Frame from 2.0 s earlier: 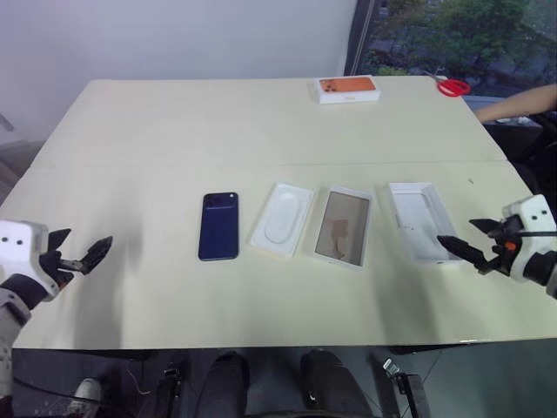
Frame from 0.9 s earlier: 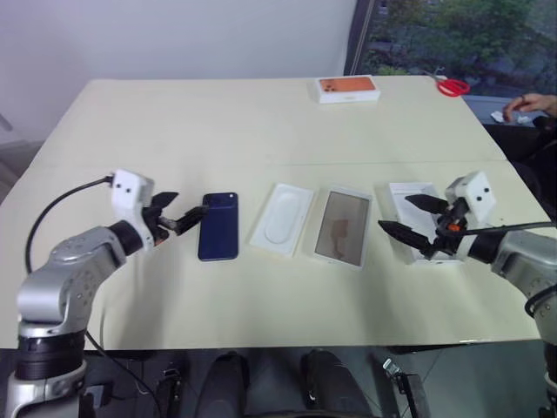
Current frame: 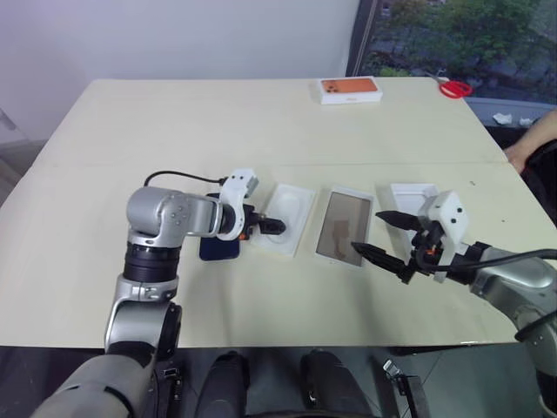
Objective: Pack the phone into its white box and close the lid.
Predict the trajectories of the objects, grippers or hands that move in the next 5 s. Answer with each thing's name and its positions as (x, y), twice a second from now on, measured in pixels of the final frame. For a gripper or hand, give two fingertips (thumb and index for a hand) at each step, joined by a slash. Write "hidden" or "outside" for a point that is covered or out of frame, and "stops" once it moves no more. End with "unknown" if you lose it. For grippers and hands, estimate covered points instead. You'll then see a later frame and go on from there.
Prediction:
white insert tray: (282, 219) (285, 217) (289, 185) (349, 212) (348, 219) (349, 225) (348, 231) (346, 229) (342, 225) stops
left gripper: (263, 222)/(285, 227) (266, 227)/(271, 222) (269, 195)/(272, 192) (329, 219)/(332, 215) (329, 224)/(332, 221) (327, 227)/(340, 224) (293, 211)/(320, 213) (251, 194)/(275, 211) (255, 213)/(272, 244) (255, 221)/(269, 256) (252, 220)/(266, 254)
right gripper: (375, 214)/(351, 244) (379, 217)/(354, 246) (386, 215)/(359, 243) (418, 212)/(387, 236) (416, 211)/(387, 236) (414, 209)/(384, 234) (395, 208)/(377, 225) (362, 206)/(360, 210) (342, 199)/(340, 202) (335, 202)/(334, 206) (338, 218)/(336, 221)
human hand: (509, 163)/(513, 172) (496, 132)/(489, 138) (517, 150)/(513, 159) (528, 165)/(526, 178) (532, 173)/(531, 185) (537, 181)/(538, 194) (539, 183)/(539, 196) (535, 179)/(534, 192) (530, 174)/(529, 189) (531, 174)/(529, 189) (531, 179)/(532, 194)

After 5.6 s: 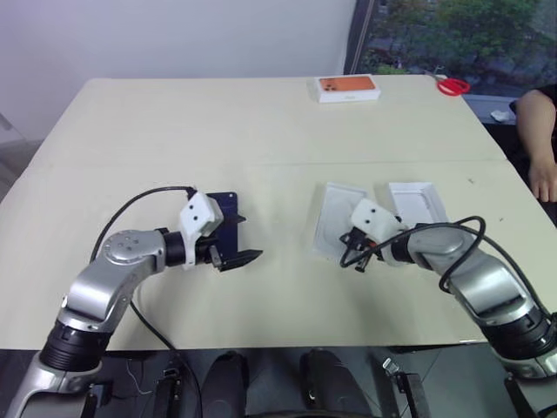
white insert tray: (340, 222) (341, 222) (341, 223) (342, 223) (344, 223) (346, 224) (346, 224) (346, 224) (352, 227) stops
white box base: (340, 225) (341, 225) (341, 225) (342, 225) (344, 226) (346, 226) stops
dark blue phone: (219, 226) (219, 226) (219, 226) (220, 226) (221, 223) (223, 221) (223, 219) (226, 212) (276, 193) (351, 209) (352, 220)
white box lid with blue phone picture: (426, 223) (426, 223) (426, 223) (426, 223) (429, 224) (431, 226) (431, 226) (431, 226) (439, 229) stops
left gripper: (247, 219)/(263, 252) (234, 212)/(253, 243) (218, 204)/(241, 232) (195, 203)/(220, 217) (202, 217)/(227, 221) (209, 232)/(233, 226) (218, 237)/(228, 233) (219, 233)/(224, 228) (267, 214)/(272, 210) (345, 223)/(350, 220) (343, 233)/(351, 228)
right gripper: (342, 236)/(339, 239) (329, 228)/(326, 232) (315, 218)/(312, 222) (286, 216)/(283, 220) (262, 226)/(259, 230) (238, 236)/(236, 239) (241, 237)/(238, 240) (261, 232)/(259, 235) (335, 210)/(332, 214) (405, 233)/(402, 237) (416, 238)/(415, 242)
human hand: (532, 184)/(535, 199) (531, 181)/(533, 197) (530, 176)/(530, 191) (529, 174)/(526, 189) (533, 177)/(530, 192) (537, 180)/(534, 196) (536, 188)/(538, 204) (538, 189)/(540, 206) (545, 191)/(547, 207) (542, 182)/(539, 197) (542, 181)/(539, 195)

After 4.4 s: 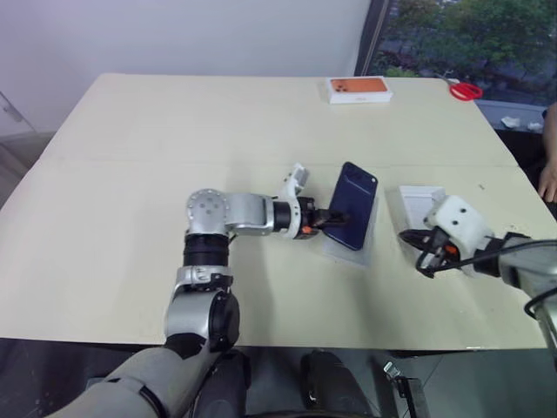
white box base: (350, 227) (350, 227) (350, 227) (350, 227) (352, 229) (351, 228) (356, 233) (358, 239) (358, 244) (358, 248) (366, 250)
dark blue phone: (351, 206) (352, 219) (352, 222) (350, 226) (352, 227) (351, 226) (356, 232) (358, 238) (357, 242) (357, 246) (364, 248)
left gripper: (345, 221)/(350, 218) (345, 233)/(351, 230) (335, 233)/(351, 223) (305, 218)/(332, 208) (281, 208)/(288, 215) (320, 236)/(324, 240) (327, 247)/(331, 251) (327, 251)/(330, 255) (323, 251)/(326, 255) (319, 251)/(322, 255) (290, 224)/(292, 226)
right gripper: (401, 232)/(399, 235) (418, 239)/(416, 242) (411, 238)/(409, 241) (406, 233)/(403, 237) (398, 230)/(396, 233) (377, 242)/(375, 246) (381, 249)/(379, 253) (391, 252)/(389, 255) (398, 250)/(395, 254) (404, 249)/(401, 253) (411, 197)/(394, 222)
human hand: (541, 183)/(540, 198) (542, 180)/(539, 194) (543, 182)/(540, 196) (544, 183)/(542, 199) (544, 190)/(545, 206) (540, 185)/(539, 200) (542, 180)/(540, 195) (540, 178)/(537, 192) (537, 176)/(534, 190) (534, 173)/(531, 187) (546, 184)/(544, 199)

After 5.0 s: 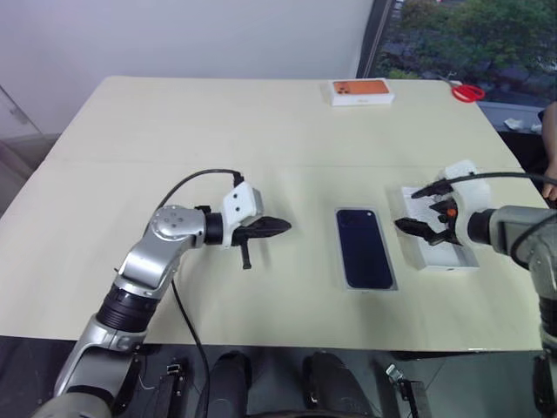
white box lid with blue phone picture: (438, 228) (438, 228) (416, 208) (391, 182) (365, 204) (339, 226) (340, 236) (356, 244) (358, 244) (360, 244) (365, 244)
left gripper: (290, 224)/(292, 226) (293, 231)/(295, 233) (288, 225)/(290, 228) (282, 218)/(284, 220) (290, 220)/(292, 223) (299, 223)/(300, 225) (332, 237)/(333, 240) (309, 223)/(311, 226) (304, 246)/(306, 250) (320, 246)/(323, 249) (329, 243)/(332, 247)
right gripper: (411, 197)/(394, 222) (420, 220)/(393, 223) (394, 206)/(388, 208) (379, 182)/(375, 185) (360, 198)/(355, 198) (340, 214)/(335, 211) (358, 194)/(353, 192) (383, 209)/(378, 206) (399, 226)/(397, 230) (398, 231)/(395, 235) (396, 236)/(394, 240)

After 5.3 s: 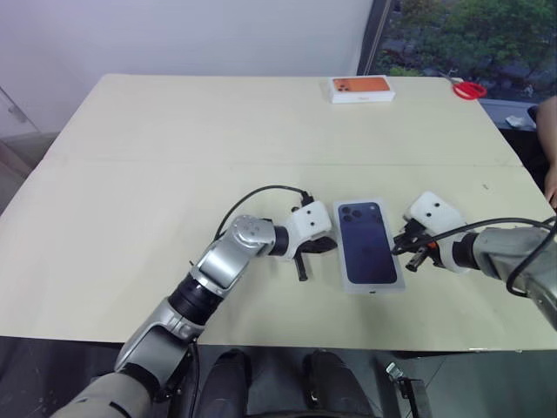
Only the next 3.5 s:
left gripper: (335, 242)/(338, 246) (335, 229)/(338, 233) (336, 213)/(338, 216) (342, 209)/(345, 213) (329, 208)/(332, 212) (241, 191)/(243, 194) (180, 193)/(182, 196) (163, 210)/(165, 212)
right gripper: (394, 239)/(393, 243) (400, 239)/(398, 243) (407, 239)/(405, 243) (403, 259)/(400, 263) (396, 255)/(394, 258) (382, 209)/(380, 212) (373, 187)/(370, 190) (374, 185)/(372, 187)
human hand: (547, 188)/(548, 203) (548, 186)/(548, 200) (549, 184)/(548, 196) (550, 184)/(547, 195) (547, 186)/(545, 199) (544, 188)/(548, 206) (537, 185)/(547, 204) (526, 179)/(540, 195)

